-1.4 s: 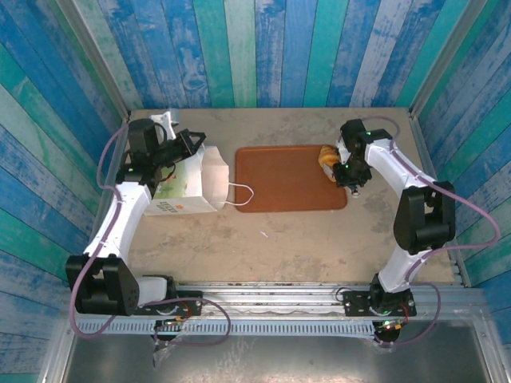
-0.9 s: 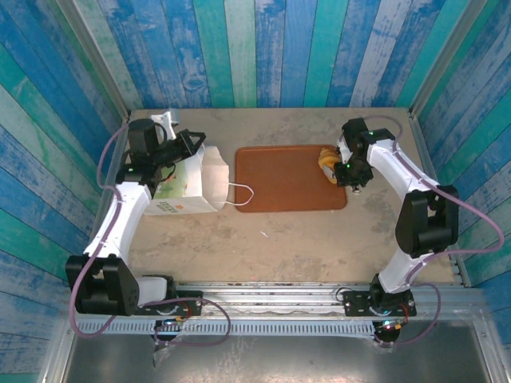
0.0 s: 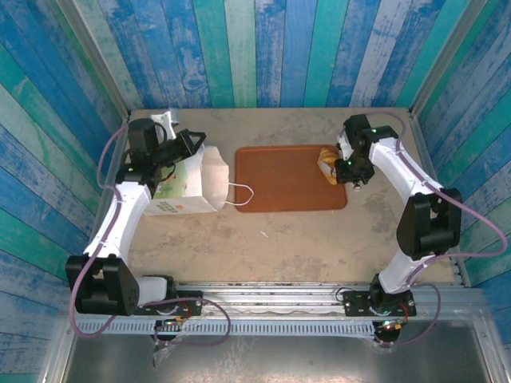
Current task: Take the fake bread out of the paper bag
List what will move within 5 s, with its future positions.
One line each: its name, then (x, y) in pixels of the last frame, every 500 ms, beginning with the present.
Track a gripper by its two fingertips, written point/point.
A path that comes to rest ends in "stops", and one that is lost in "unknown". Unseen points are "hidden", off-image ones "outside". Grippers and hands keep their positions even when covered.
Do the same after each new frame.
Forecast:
white paper bag: (185, 181) (185, 181) (185, 181) (184, 182) (181, 186) (176, 192) stops
white tongs: (340, 172) (340, 169) (340, 167) (332, 168) (287, 187) (241, 217) (215, 212) (204, 204) (207, 198) (209, 193) (212, 193)
robot's left gripper: (205, 135)/(205, 135) (204, 135)/(204, 135) (204, 137)/(204, 137) (198, 140)/(198, 140) (189, 146)/(189, 146) (181, 150)/(181, 150) stops
robot's right gripper: (339, 181)/(352, 179) (339, 180)/(352, 178) (337, 179)/(350, 177) (335, 173)/(347, 171) (290, 202)/(297, 196) (248, 230)/(254, 221) (219, 222)/(225, 211) (206, 215)/(214, 204) (197, 213)/(206, 205) (212, 207)/(220, 200) (215, 210)/(225, 201)

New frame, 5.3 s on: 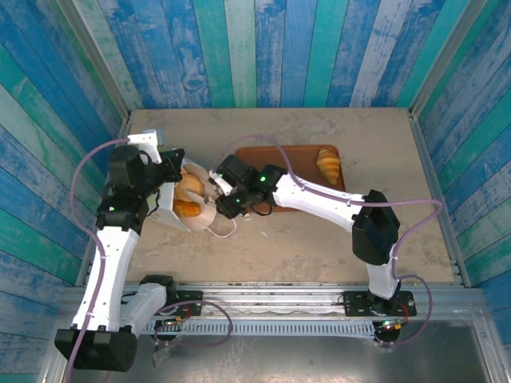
striped croissant: (184, 208) (185, 209) (185, 209) (187, 208) (200, 202) (228, 193) (262, 185) (275, 185) (279, 189) stops
white tongs: (213, 196) (216, 205) (219, 214) (224, 215) (241, 213) (266, 209) (292, 204) (302, 197) (305, 189) (298, 188) (294, 191)
robot's left gripper: (183, 151)/(183, 151) (184, 151)/(184, 151) (186, 150)/(186, 150) (192, 152)/(192, 152) (193, 148)/(193, 148) (192, 146)/(192, 146) (191, 147)/(191, 147) (191, 147)/(191, 147) (191, 147)/(191, 147) (191, 146)/(191, 146) (197, 149)/(197, 149)
robot's right gripper: (219, 210)/(229, 202) (229, 219)/(238, 209) (232, 225)/(237, 214) (230, 222)/(233, 214) (241, 219)/(244, 213) (271, 217)/(274, 214) (300, 208)/(304, 209) (303, 214)/(310, 216) (314, 204)/(324, 204) (293, 202)/(307, 196) (292, 203)/(304, 199)

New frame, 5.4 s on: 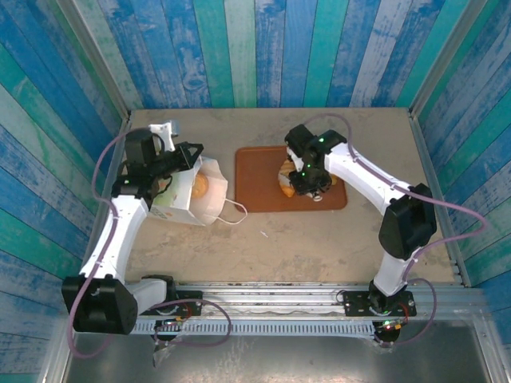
striped croissant: (287, 179) (301, 169) (303, 168) stops
white tongs: (299, 183) (312, 175) (313, 169) (314, 171) (315, 173) (316, 173) (316, 172) (316, 170) (311, 167) (291, 171) (236, 207)
robot's left gripper: (202, 147)/(202, 147) (202, 144)/(202, 144) (202, 142)/(202, 142) (202, 142)/(202, 142) (202, 142)/(202, 142) (202, 141)/(202, 141) (202, 141)/(202, 141) (202, 141)/(202, 141) (202, 141)/(202, 141) (196, 145)/(196, 145) (191, 145)/(191, 145)
robot's right gripper: (299, 192)/(309, 189) (311, 183)/(322, 179) (313, 177)/(325, 171) (313, 181)/(325, 175) (316, 182)/(327, 176) (317, 182)/(329, 175) (317, 180)/(328, 173) (318, 180)/(330, 172) (318, 174)/(330, 167) (291, 182)/(300, 175) (245, 216)/(253, 208)

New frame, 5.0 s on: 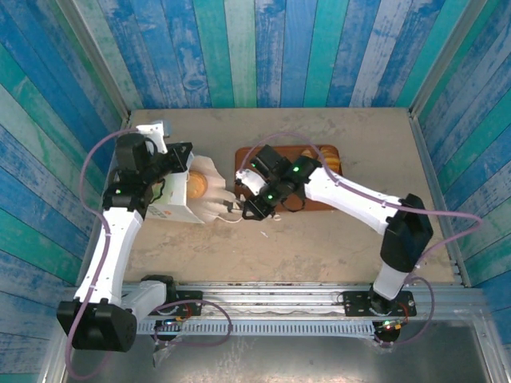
round brown bun: (194, 184) (194, 185) (193, 186) (205, 184) (247, 172) (262, 177) (269, 186) (271, 190) (272, 191) (272, 191) (278, 191)
white tongs: (236, 207) (222, 199) (219, 196) (238, 195) (278, 191) (290, 198) (293, 207) (290, 205) (288, 197) (288, 197) (293, 199)
robot's right gripper: (245, 216)/(252, 208) (226, 205)/(236, 199) (222, 205)/(229, 202) (240, 204)/(246, 200) (279, 202)/(285, 197) (302, 200)/(308, 195) (298, 215)/(305, 207) (292, 216)/(300, 208) (289, 202)/(302, 195) (287, 204)/(301, 197) (288, 206)/(300, 200)

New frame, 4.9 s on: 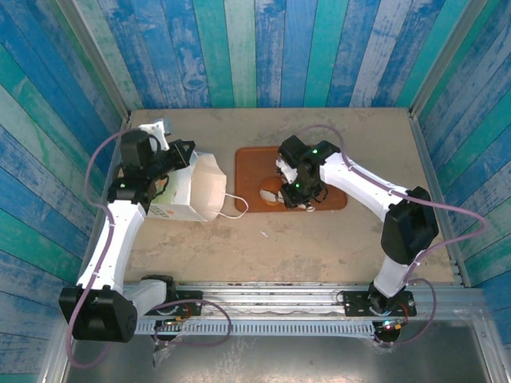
white paper bag: (182, 186) (182, 186) (182, 186) (182, 186) (182, 186) (182, 186) (182, 186) (181, 188) (176, 194) (174, 196) (170, 198)
round brown bun: (272, 191) (299, 190) (323, 198) (324, 197) (325, 196) (326, 195) (327, 195) (327, 195) hidden hidden (327, 195)
white tongs: (287, 199) (315, 201) (335, 207) (336, 206) (336, 205) (336, 204) (338, 200) (289, 193) (238, 222) (223, 224) (212, 229)
robot's left gripper: (194, 144)/(194, 144) (195, 144)/(195, 144) (196, 143)/(196, 143) (196, 143)/(196, 143) (196, 144)/(196, 144) (196, 144)/(196, 144) (197, 145)/(197, 145) (193, 154)/(193, 154) (184, 161)/(184, 161) (182, 168)/(182, 168) (166, 165)/(166, 165)
robot's right gripper: (287, 206)/(299, 200) (316, 209)/(330, 205) (334, 214)/(348, 212) (333, 210)/(349, 207) (335, 210)/(351, 207) (336, 211)/(352, 208) (337, 208)/(353, 205) (292, 204)/(302, 198) (247, 234)/(254, 224) (230, 232)/(238, 222) (220, 243)/(226, 232)

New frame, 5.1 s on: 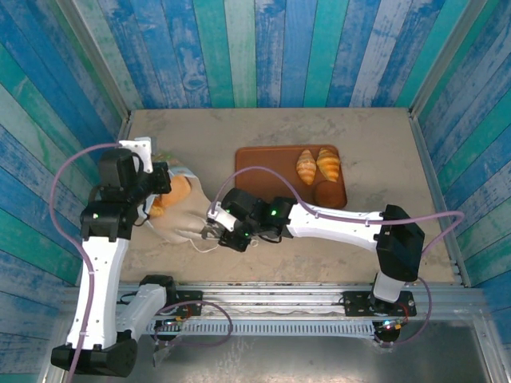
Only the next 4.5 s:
white paper bag: (169, 199) (172, 195) (175, 196) (175, 197) (176, 197) (177, 197) (179, 195) (181, 192) stops
long ridged bread: (158, 203) hidden hidden hidden hidden (190, 198) (194, 195) (198, 193) (201, 191) (204, 191)
white tongs: (211, 231) (200, 225) (185, 219) (197, 217) (209, 214) (218, 212) (215, 209) (213, 207) (219, 206) (232, 205)
robot's left gripper: (166, 165)/(166, 165) (180, 158)/(180, 158) (187, 161)/(187, 161) (186, 161)/(186, 161) (182, 160)/(182, 160) (184, 160)/(184, 160) (191, 158)/(191, 158) (195, 153)/(195, 153) stops
robot's right gripper: (221, 243)/(226, 232) (211, 237)/(217, 226) (196, 230)/(201, 217) (193, 223)/(197, 213) (212, 225)/(217, 217) (225, 221)/(233, 215) (228, 218)/(237, 210) (217, 215)/(228, 208) (220, 213)/(227, 210) (237, 216)/(242, 213)

